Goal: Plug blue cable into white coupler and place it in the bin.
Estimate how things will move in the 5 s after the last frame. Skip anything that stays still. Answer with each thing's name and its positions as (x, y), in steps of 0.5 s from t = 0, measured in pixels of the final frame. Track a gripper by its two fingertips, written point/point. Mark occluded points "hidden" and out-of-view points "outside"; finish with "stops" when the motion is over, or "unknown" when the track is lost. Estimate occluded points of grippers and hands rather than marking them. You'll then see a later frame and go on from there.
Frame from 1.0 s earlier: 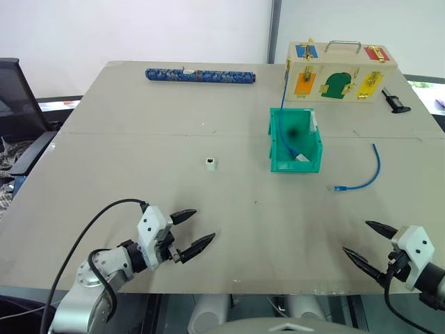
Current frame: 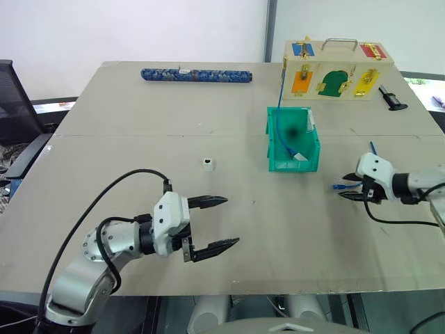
blue network cable: (366, 180) (346, 198) (291, 201) (291, 201) (296, 192) (309, 171) (323, 150) (323, 151) (330, 149) (327, 151) (329, 153)
left gripper: (228, 200)/(240, 239) (225, 198)/(239, 234) (216, 203)/(229, 233) (235, 194)/(244, 223) (254, 185)/(259, 208) (264, 173)/(267, 188) (272, 161)/(274, 170) (271, 161)/(273, 170) (273, 163)/(276, 171) (220, 153)/(238, 178) (196, 156)/(210, 176)
right gripper: (342, 178)/(338, 193) (311, 204)/(310, 209) (265, 199)/(263, 215) (296, 198)/(286, 231) (320, 204)/(304, 231) (300, 189)/(288, 205) (283, 170)/(273, 174) (276, 163)/(271, 164) (278, 163)/(273, 165) (277, 166)/(273, 167) (278, 168)/(274, 169)

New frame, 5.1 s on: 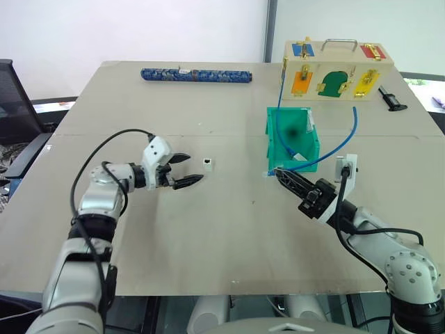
blue network cable: (330, 153) (336, 154) (337, 151) (312, 142) (272, 148) (260, 150) (248, 150) (238, 154) (238, 138) (258, 85) (277, 62)
white coupler: (207, 165) (209, 166) (225, 174) (259, 197) (260, 199) (261, 199) (261, 199) (260, 200) (268, 183) (294, 139) (309, 119)
left gripper: (191, 157)/(204, 175) (206, 159)/(214, 174) (227, 172)/(230, 180) (261, 196)/(264, 204) (261, 198)/(264, 205) (262, 198)/(264, 205) (262, 198)/(265, 205) (261, 198)/(264, 206) (270, 182)/(273, 188) (296, 139)/(299, 144) (304, 118)/(309, 125)
right gripper: (278, 168)/(274, 170) (281, 169)/(277, 171) (285, 173)/(281, 175) (277, 180)/(274, 185) (262, 186)/(261, 193) (261, 188)/(261, 193) (260, 188)/(261, 193) (258, 189)/(259, 194) (279, 185)/(273, 193) (341, 177)/(316, 190) (376, 173)/(340, 191)

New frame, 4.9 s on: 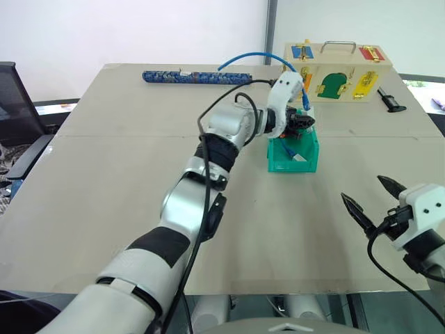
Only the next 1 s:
blue network cable: (274, 58) (287, 81) (296, 99)
white coupler: (309, 115) (306, 133) (302, 148)
left gripper: (311, 116)/(316, 121) (272, 126)/(283, 140) (226, 150)/(242, 170)
right gripper: (377, 175)/(341, 193) (373, 164)/(338, 184) (367, 161)/(337, 184)

